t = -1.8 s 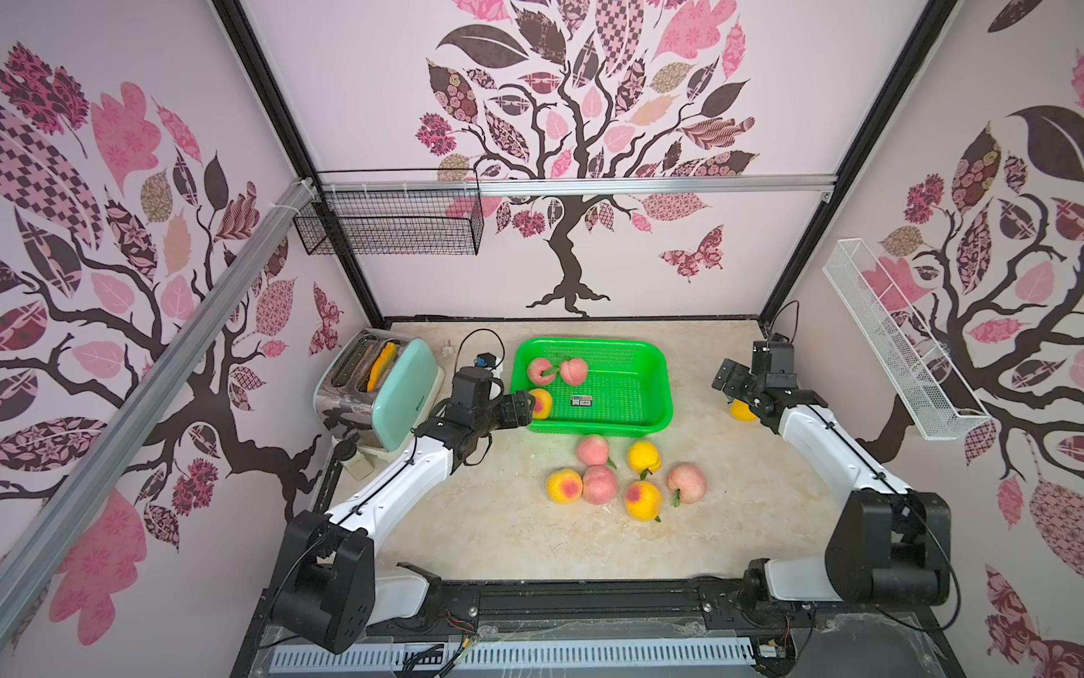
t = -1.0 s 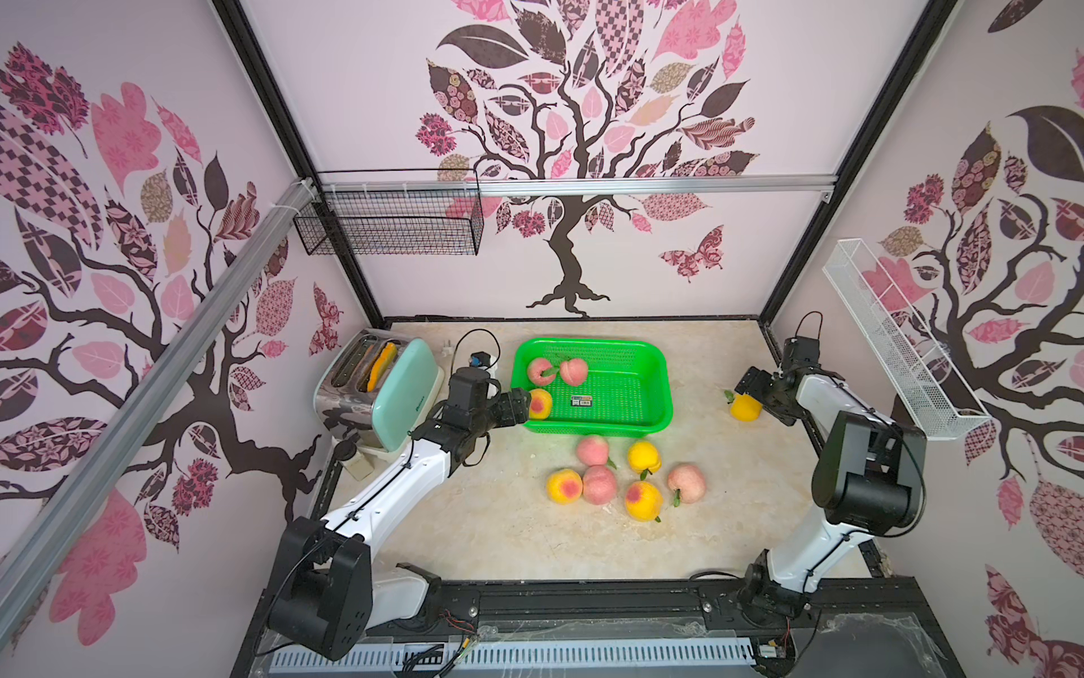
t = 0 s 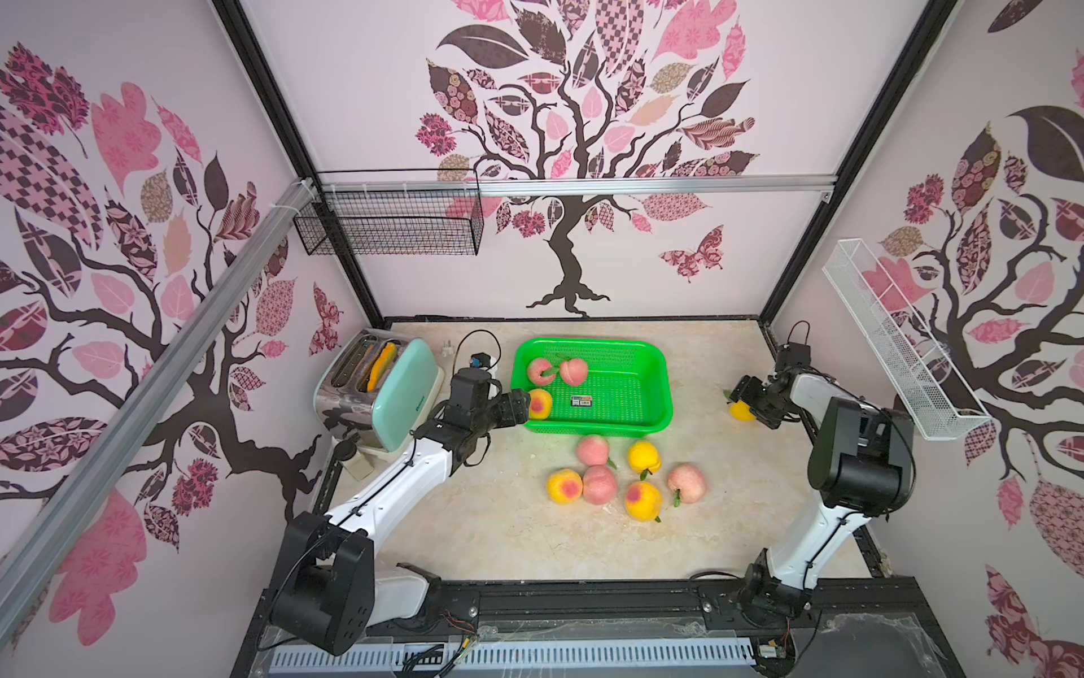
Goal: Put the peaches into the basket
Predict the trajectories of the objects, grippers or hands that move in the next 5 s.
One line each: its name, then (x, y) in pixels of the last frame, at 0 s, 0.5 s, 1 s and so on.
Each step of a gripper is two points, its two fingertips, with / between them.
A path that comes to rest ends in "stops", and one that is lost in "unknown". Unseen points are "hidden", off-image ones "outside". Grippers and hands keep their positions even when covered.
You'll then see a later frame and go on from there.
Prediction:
yellow peach with leaf: (744, 405) (742, 405) (743, 397) (743, 389) (731, 372) (667, 357) (624, 352) (611, 359) (605, 368) stops
robot's right gripper: (730, 397)/(756, 416) (730, 398)/(752, 414) (729, 397)/(750, 413) (730, 389)/(750, 405) (724, 367)/(743, 383) (656, 345)/(673, 355) (610, 347)/(627, 356) (602, 352)/(619, 361) (596, 364)/(614, 373) stops

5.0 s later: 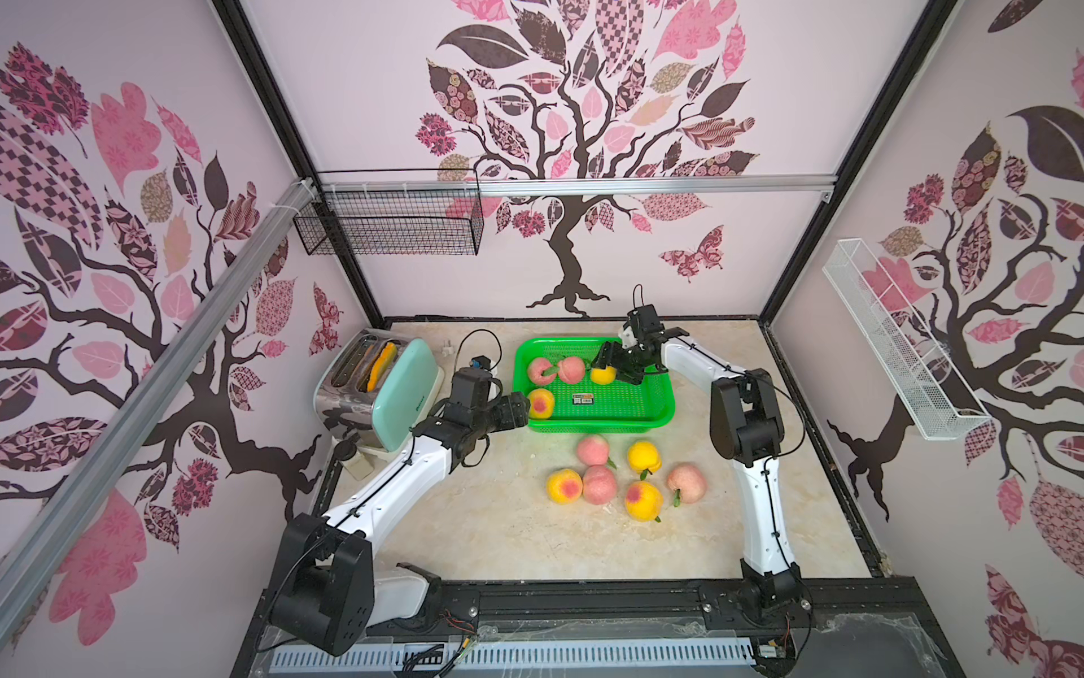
robot's left gripper: (497, 409)/(529, 403) (497, 408)/(528, 403) (497, 409)/(528, 403) (498, 410)/(530, 405) (500, 413)/(531, 409) (523, 434)/(553, 435) (522, 472)/(552, 473) (526, 493)/(555, 490) (533, 490)/(561, 485) (537, 496)/(565, 490) (544, 493)/(572, 487)
robot's right gripper: (591, 364)/(615, 376) (591, 365)/(615, 377) (591, 363)/(616, 375) (598, 357)/(625, 367) (604, 352)/(632, 358) (617, 372)/(646, 375) (632, 371)/(663, 373) (643, 387)/(672, 391) (647, 380)/(677, 383) stops

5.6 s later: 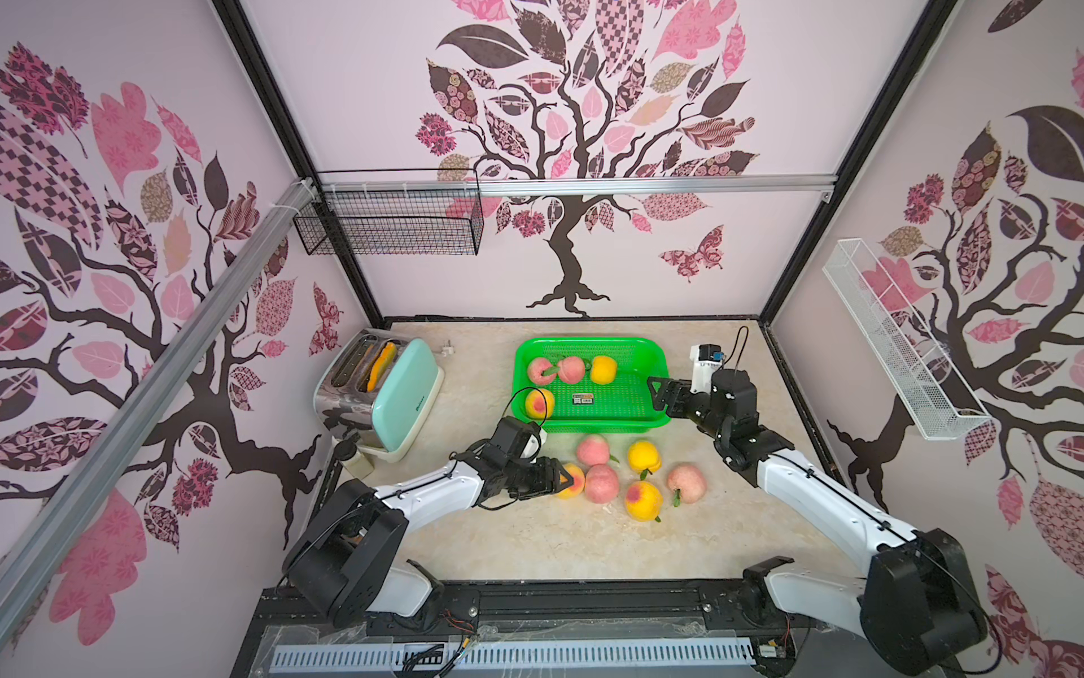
yellow peach with red blush: (567, 481) (560, 469) (549, 454) (557, 427) (571, 398) (587, 379) (610, 360) (631, 355) (639, 359) (636, 365) (635, 370)
robot's left gripper: (550, 488)/(571, 483) (543, 477)/(564, 474) (531, 461)/(553, 460) (538, 431)/(560, 431) (551, 395)/(573, 395) (571, 381)/(591, 381) (592, 361)/(611, 360) (615, 356)/(634, 355) (621, 358)/(641, 357) (615, 360)/(639, 358) (613, 361)/(638, 359)

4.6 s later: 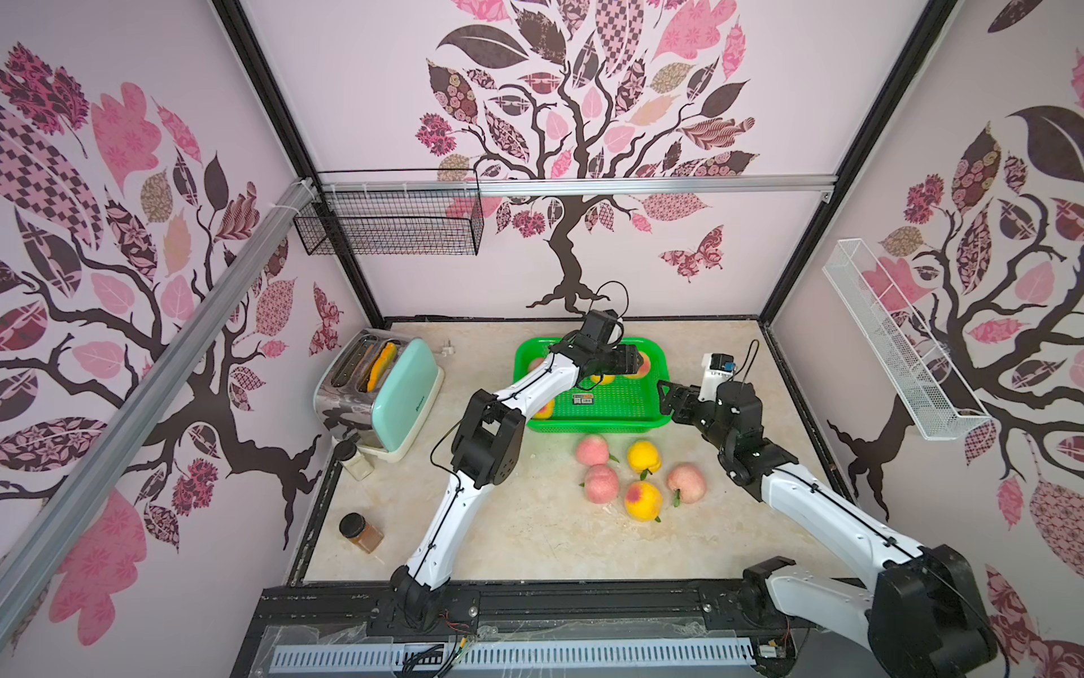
robot's left gripper: (615, 360)/(639, 358) (613, 361)/(638, 359) (612, 357)/(638, 355) (593, 361)/(620, 360) (540, 378)/(567, 375) (534, 390)/(562, 388) stops
robot's right gripper: (658, 382)/(689, 388) (658, 381)/(689, 386) (658, 381)/(689, 386) (655, 384)/(685, 389) (647, 385)/(677, 389) (655, 423)/(683, 431) (674, 463)/(709, 477) (673, 471)/(709, 485) (669, 477)/(705, 490) stops

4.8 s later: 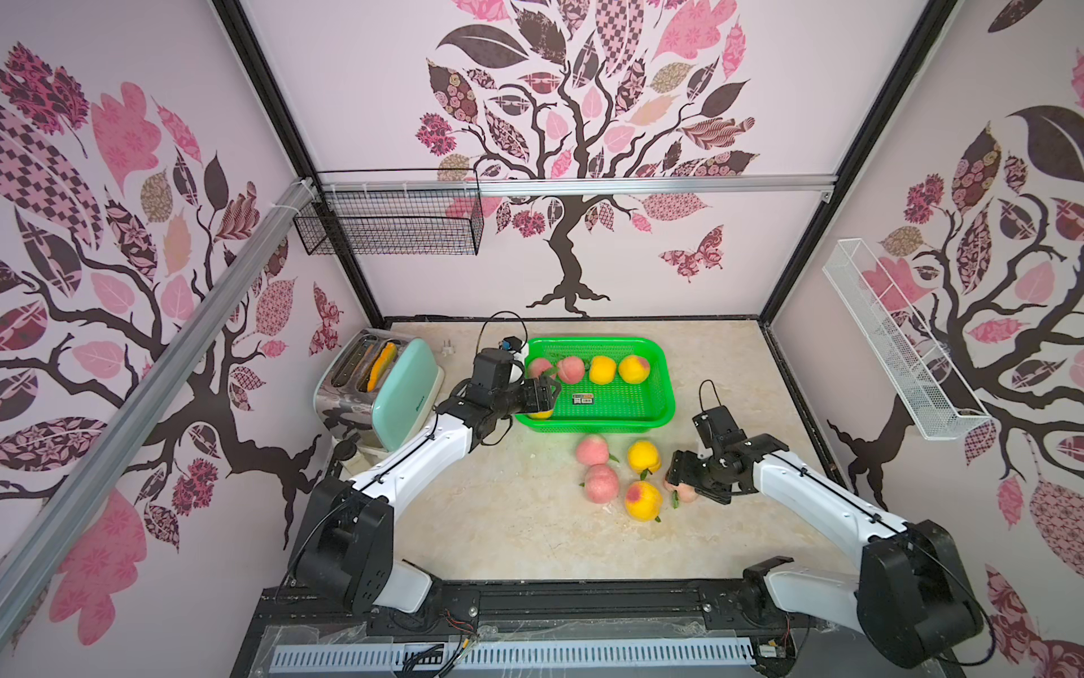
pale pink peach with leaf: (684, 483) (683, 481) (683, 481) (692, 460) (670, 397) (636, 385) (602, 387) (574, 389) (571, 393) stops
robot's right gripper: (667, 478)/(700, 491) (666, 478)/(697, 490) (666, 478)/(696, 491) (674, 461)/(706, 472) (663, 394)/(691, 405) (616, 346)/(639, 356) (564, 369)/(587, 374) (560, 389)/(583, 394) (553, 396)/(578, 400) stops

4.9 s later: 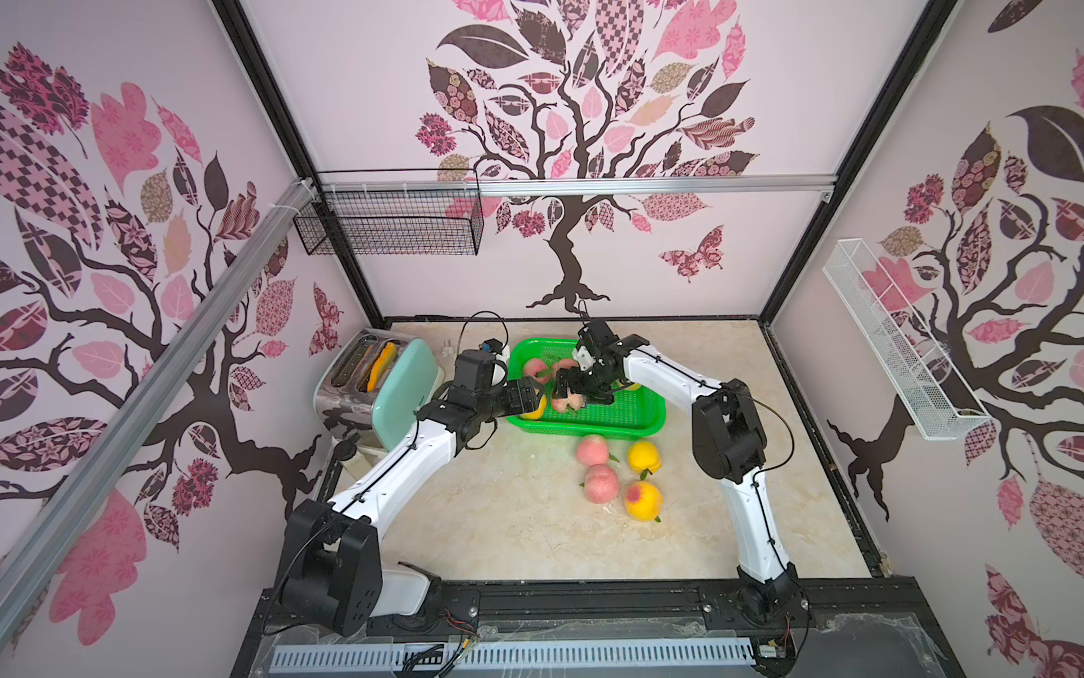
robot's left gripper: (515, 393)/(543, 388) (514, 398)/(542, 393) (514, 406)/(542, 401) (526, 414)/(553, 413) (539, 433)/(566, 433) (536, 450)/(563, 452) (558, 466)/(585, 472) (569, 466)/(596, 471) (583, 475)/(610, 479) (590, 478)/(616, 482) (590, 481)/(618, 486)
robot's right gripper: (552, 396)/(586, 401) (555, 385)/(589, 388) (566, 388)/(598, 386) (597, 396)/(633, 388) (623, 406)/(661, 400) (637, 411)/(676, 410) stops

